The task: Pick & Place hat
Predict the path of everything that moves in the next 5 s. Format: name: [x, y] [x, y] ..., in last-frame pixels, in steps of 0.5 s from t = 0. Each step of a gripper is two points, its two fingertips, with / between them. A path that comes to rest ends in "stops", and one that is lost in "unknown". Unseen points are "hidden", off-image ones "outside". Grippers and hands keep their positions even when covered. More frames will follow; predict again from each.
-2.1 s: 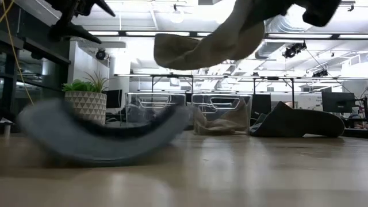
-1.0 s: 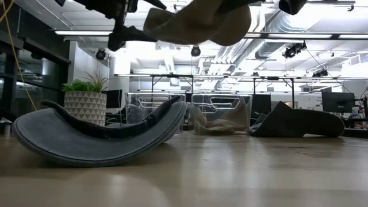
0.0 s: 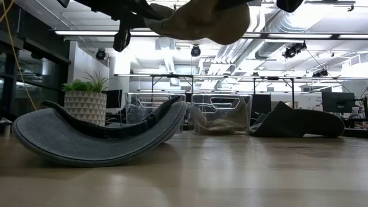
beige baseball cap: [200, 20] [191, 33] [192, 32] [192, 30] [188, 29] [182, 22] [178, 18] [174, 17] [171, 15] [168, 12] [167, 12]
robot's left gripper: [166, 25]/[166, 25] [166, 25]/[166, 25] [168, 22]/[168, 22] outside outside outside outside outside stops
robot's right gripper: [217, 9]/[215, 8] [222, 13]/[212, 5] outside/[233, 9] outside/[227, 7] outside/[225, 16] outside/[217, 18] [198, 3]/[210, 22] [186, 0]/[196, 20] [180, 8]/[190, 26] [183, 15]/[184, 16] [183, 15]/[183, 15]

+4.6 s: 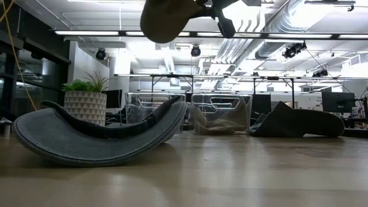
beige baseball cap: [168, 12] [166, 12] [165, 14] [167, 17] [177, 30] [192, 49] [206, 65] [212, 78] [213, 95] [217, 105] [218, 112]
robot's left gripper: outside outside outside outside [141, 9]/outside outside outside outside outside stops
robot's right gripper: [183, 15]/[183, 15] [183, 15]/[183, 15] [184, 17]/[184, 17] [187, 21]/[187, 22] [196, 33]/[197, 33] [206, 42]/[206, 43] [223, 55]/[223, 55] [228, 70]/[228, 70] [229, 86]/[229, 86] [235, 97]/[235, 97] [232, 99]/[236, 101]

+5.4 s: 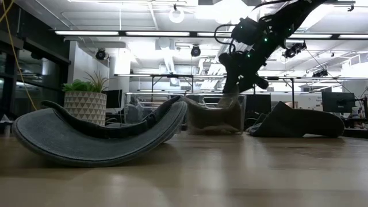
robot's right gripper: [223, 92]/[229, 95] [221, 87]/[225, 90] [221, 88]/[223, 89] [217, 84]/[227, 91] [220, 72]/[230, 81] [244, 84]/[246, 85] [237, 90]/[237, 90] [231, 103]/[231, 103] [238, 104]/[238, 104] [240, 90]/[240, 90] [233, 82]/[233, 82]

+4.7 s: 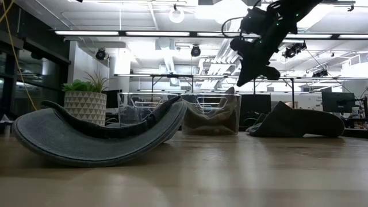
robot's left gripper: outside outside outside outside outside outside outside outside outside [125, 2]/outside [125, 2]/outside
robot's right gripper: [237, 85]/[237, 85] [232, 87]/[232, 87] [232, 96]/[232, 96] [233, 85]/[233, 85] [247, 69]/[247, 69] [267, 66]/[267, 66] [277, 65]/[273, 68] [281, 68]/[271, 72] [286, 91]/[274, 95] [289, 107]/[278, 110] [294, 115]/[282, 117]

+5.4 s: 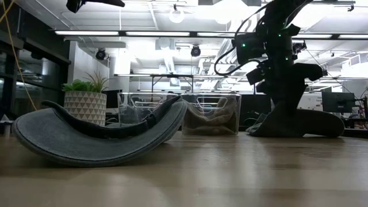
black baseball cap: [296, 122] [296, 122] [309, 117] [309, 103] [294, 78] [269, 46] [247, 18] [239, 6] [234, 4] [227, 9] [213, 13]
robot's left gripper: [125, 2]/outside [125, 2]/outside [125, 2]/outside [125, 2]/outside [125, 2]/outside outside [151, 1]/outside [166, 6]/outside [172, 17]/outside [177, 13]/outside [175, 18]/outside
robot's right gripper: [291, 116]/[284, 116] [289, 116]/[289, 116] [301, 108]/[300, 109] [305, 83]/[304, 83] [297, 70]/[296, 70] [272, 30]/[271, 29] [259, 1]/[258, 0] outside outside outside outside

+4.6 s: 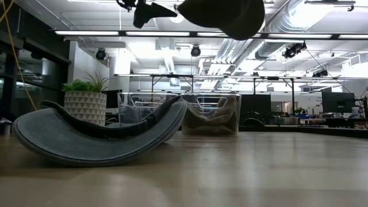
black baseball cap: [225, 10] [210, 14] [202, 15] [200, 15] [200, 14] [199, 17] [194, 31] [182, 41] [168, 50] [159, 58] [162, 73]
robot's left gripper: [176, 13]/outside [175, 18]/outside [173, 23]/outside [175, 14]/[178, 6] [177, 11]/[177, 11] [177, 11]/[177, 11] [177, 12]/[177, 12] [174, 14]/[174, 14] [158, 22]/[158, 22] [151, 34]/[151, 34] [158, 45]/[158, 45]
robot's right gripper: outside outside outside outside outside outside outside outside [240, 4]/outside [242, 7]/[242, 4] [243, 8]/[243, 5]

